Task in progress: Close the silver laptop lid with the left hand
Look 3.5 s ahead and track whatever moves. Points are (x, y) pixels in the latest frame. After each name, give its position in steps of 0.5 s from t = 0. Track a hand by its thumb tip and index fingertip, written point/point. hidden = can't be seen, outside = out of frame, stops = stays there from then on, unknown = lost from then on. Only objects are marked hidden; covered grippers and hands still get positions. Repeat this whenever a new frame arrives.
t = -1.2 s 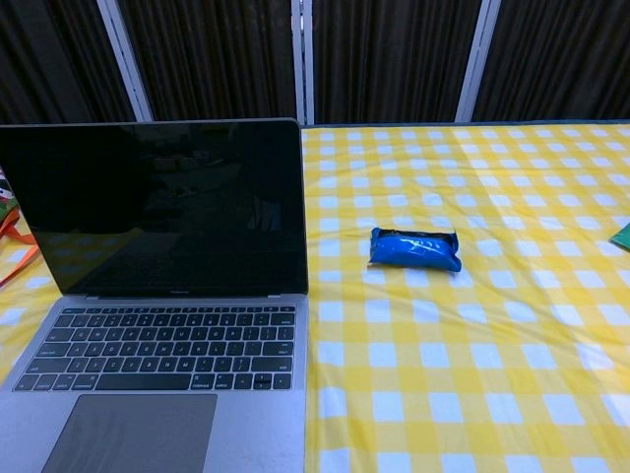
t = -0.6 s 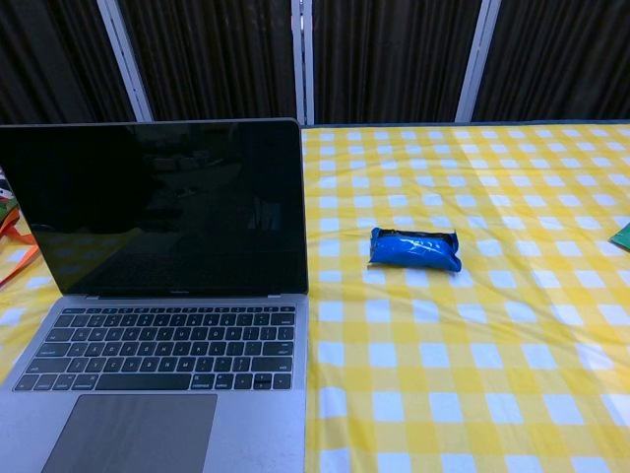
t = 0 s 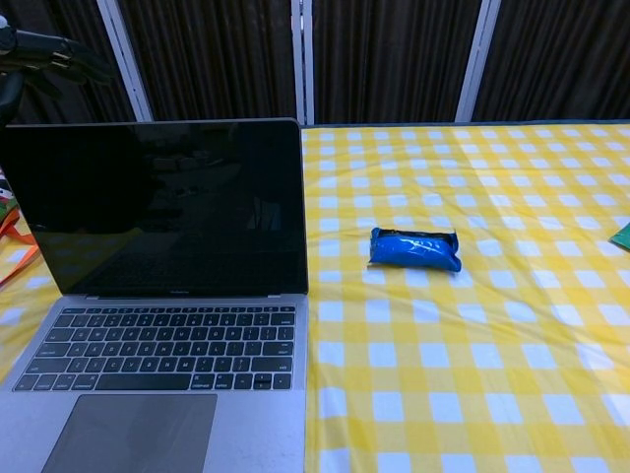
silver laptop: (157, 295) (157, 296) (156, 306) (155, 345) (155, 384) stops
left robot hand: (2, 123)/(112, 77) (12, 139)/(110, 128) (0, 156)/(97, 160) (0, 244)/(76, 243) (0, 346)/(72, 353) (0, 376)/(96, 370) (0, 266)/(79, 241) (0, 177)/(66, 139)

